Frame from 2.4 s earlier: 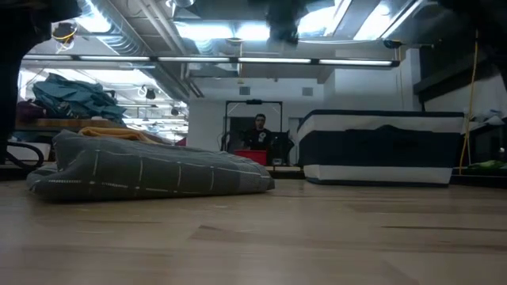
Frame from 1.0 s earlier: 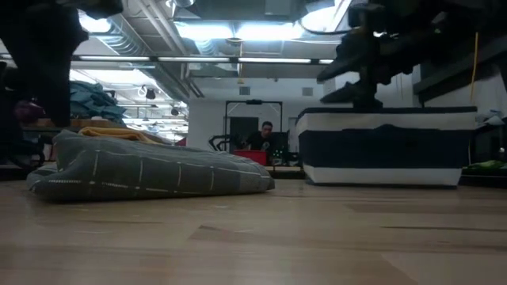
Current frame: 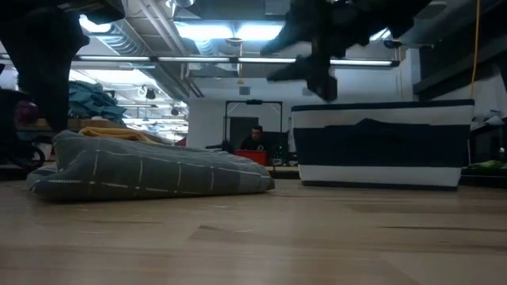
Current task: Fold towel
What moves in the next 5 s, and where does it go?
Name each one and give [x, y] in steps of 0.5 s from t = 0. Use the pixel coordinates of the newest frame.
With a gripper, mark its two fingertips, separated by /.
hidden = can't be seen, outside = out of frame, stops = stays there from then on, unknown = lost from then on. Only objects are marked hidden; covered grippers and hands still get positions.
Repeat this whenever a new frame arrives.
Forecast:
grey checked towel: [149, 168] [149, 168] [149, 168] [149, 168] [149, 169] [150, 169] [154, 172] [153, 171] [140, 161] [136, 139] [140, 111]
robot's left gripper: [19, 138]/[62, 126] [14, 138]/[58, 126] outside/[41, 123] [29, 143]/[70, 135] [57, 145]/[94, 139] [24, 155]/[68, 153] [42, 197]/[86, 196] [83, 197]/[117, 195] [104, 187]/[106, 187] [113, 142]/[113, 142] [117, 112]/[117, 112]
robot's right gripper: [258, 47]/[264, 72] [315, 147]/[323, 155] [285, 113]/[292, 129] [259, 126]/[270, 143] [229, 143]/[242, 159] [229, 144]/[242, 158] [237, 154]/[251, 167] [230, 167]/[244, 184] [205, 144]/[206, 146] [166, 77]/[167, 79] [164, 61]/[165, 62]

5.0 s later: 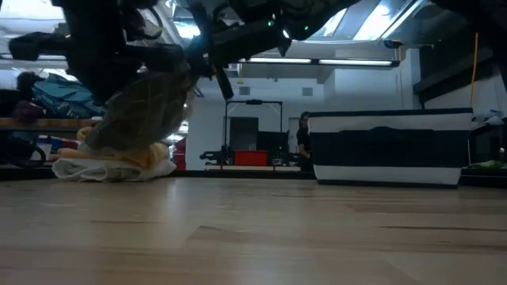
grey checked towel: [140, 111] [141, 89] [135, 83] [138, 85] [134, 82] [125, 94] [115, 106] [119, 98] [114, 111] [112, 125] [113, 129]
robot's left gripper: [117, 112]/[117, 112] [139, 93]/[139, 93] [140, 79]/[140, 79] [144, 79]/[144, 79] [143, 72]/[143, 72] [134, 76]/[134, 76] [102, 101]/[102, 101] [114, 87]/[114, 87] [103, 98]/[103, 98] [108, 123]/[109, 123] [107, 130]/[119, 134]
robot's right gripper: [164, 61]/[165, 62] [154, 35]/[155, 36] [137, 22]/[138, 23] [137, 36]/[137, 37] [141, 33]/[142, 34] [139, 47]/[140, 48] [135, 70]/[135, 71] [137, 40]/[137, 41] [137, 63]/[138, 64] [133, 92]/[133, 93] [128, 105]/[137, 116]

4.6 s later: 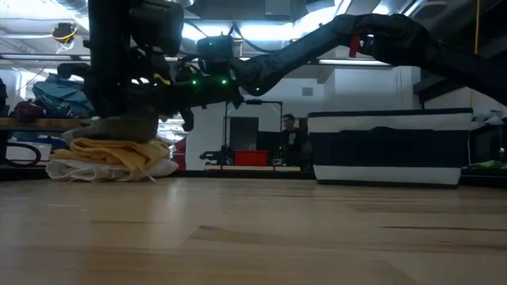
grey checked towel: [112, 127] [114, 129] [116, 130] [119, 130] [122, 129] [123, 129] [123, 130] [126, 134] [130, 137] [133, 138] [149, 142]
yellow towel: [113, 154] [112, 154] [112, 154] [112, 154] [112, 153] [112, 153] [112, 154] [111, 158] [111, 161] [112, 162] [128, 166]
white towel: [112, 169] [112, 169] [112, 169] [112, 169] [112, 169] [112, 169] [112, 169] [111, 170] [112, 171] [114, 172] [132, 176]
robot's left gripper: [111, 126]/[113, 127] [106, 129]/[119, 134] [100, 103]/[114, 105] [112, 72]/[126, 69] [103, 68]/[116, 68] [105, 74]/[117, 77] [113, 84]/[124, 87] [84, 135]/[84, 135] [79, 159]/[80, 160] [85, 160]/[85, 160] [103, 174]/[103, 174]
robot's right gripper: [132, 97]/[133, 98] [128, 103]/[138, 117] [134, 101]/[143, 119] [142, 104]/[152, 121] [155, 105]/[166, 120] [150, 101]/[160, 117] [149, 100]/[158, 117] [154, 106]/[164, 121] [169, 113]/[180, 126] [156, 57]/[160, 75] [153, 101]/[164, 115]

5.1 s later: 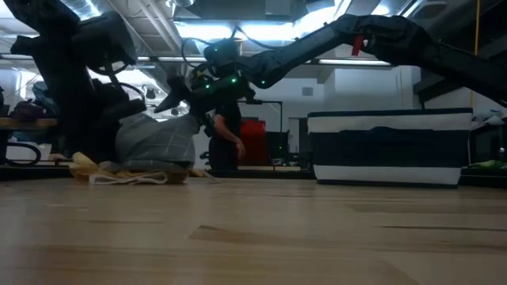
grey checked towel: [153, 142] [156, 142] [157, 142] [157, 143] [158, 143] [159, 143] [159, 143] [159, 144] [159, 144] [161, 143] [165, 139]
robot's left gripper: [108, 174]/[108, 174] [140, 105]/[140, 105] [104, 95]/[104, 95] [102, 117]/[102, 117] [121, 126]/[121, 126] [117, 133]/[117, 133] [110, 137]/[120, 135] [116, 121]/[126, 117] [121, 128]/[131, 126] [130, 139]/[140, 137] [138, 136]/[138, 136]
robot's right gripper: [153, 104]/[164, 118] [150, 86]/[160, 101] [170, 86]/[182, 99] [190, 116]/[205, 123] [204, 129]/[219, 133] stops

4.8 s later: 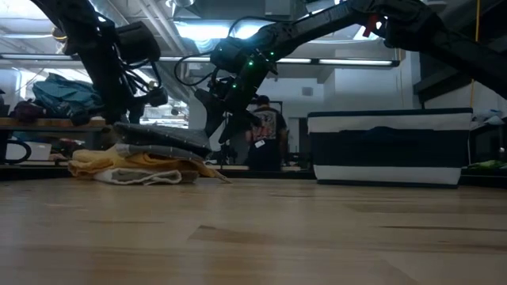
grey checked towel: [162, 142] [166, 136] [158, 131] [144, 135] [142, 139] [140, 140] [139, 140] [139, 140] [141, 142] [154, 136] [153, 120]
yellow towel: [139, 163] [141, 162] [140, 163] [137, 165] [137, 165] [137, 165] [137, 165] [137, 165] [137, 165] [154, 167] [165, 165]
white towel: [144, 176] [146, 176] [145, 176] [143, 176] [143, 176] [143, 176] [143, 176] [143, 176] [143, 176] [153, 177] [149, 187]
robot's left gripper: [137, 136]/[138, 136] [140, 121]/[140, 121] [124, 109]/[124, 109] [95, 119]/[95, 119] [89, 121]/[97, 119] [93, 112]/[100, 110] [132, 96]/[132, 96] [133, 114]/[133, 113] [129, 136]/[130, 136] [138, 165]/[138, 165] [143, 170]/[144, 169]
robot's right gripper: [203, 132]/[218, 136] [197, 127]/[211, 132] [180, 110]/[193, 119] [173, 103]/[186, 112] [164, 92]/[176, 103] [150, 89]/[162, 97] [149, 111]/[162, 118] [150, 111]/[155, 115] [149, 137]/[151, 138] [162, 165]/[163, 166] [176, 177]/[177, 178]

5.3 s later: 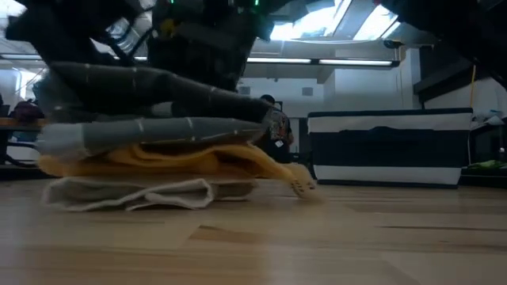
grey checked towel: [152, 111] [182, 108] [184, 113] stops
yellow towel: [171, 163] [184, 167] stops
white towel: [147, 193] [182, 196] stops
robot's left gripper: [146, 160]/[147, 160] [140, 140]/[141, 139] [153, 79]/[153, 79] outside outside outside outside [136, 36]/outside [132, 36]/outside outside outside
robot's right gripper: [192, 164]/[193, 165] [208, 128]/[208, 128] [211, 65]/[211, 66] [271, 6]/[271, 7] outside outside outside [348, 8]/[342, 34] [292, 45]/[302, 80] [270, 67]/[283, 101] [264, 63]/[277, 100]

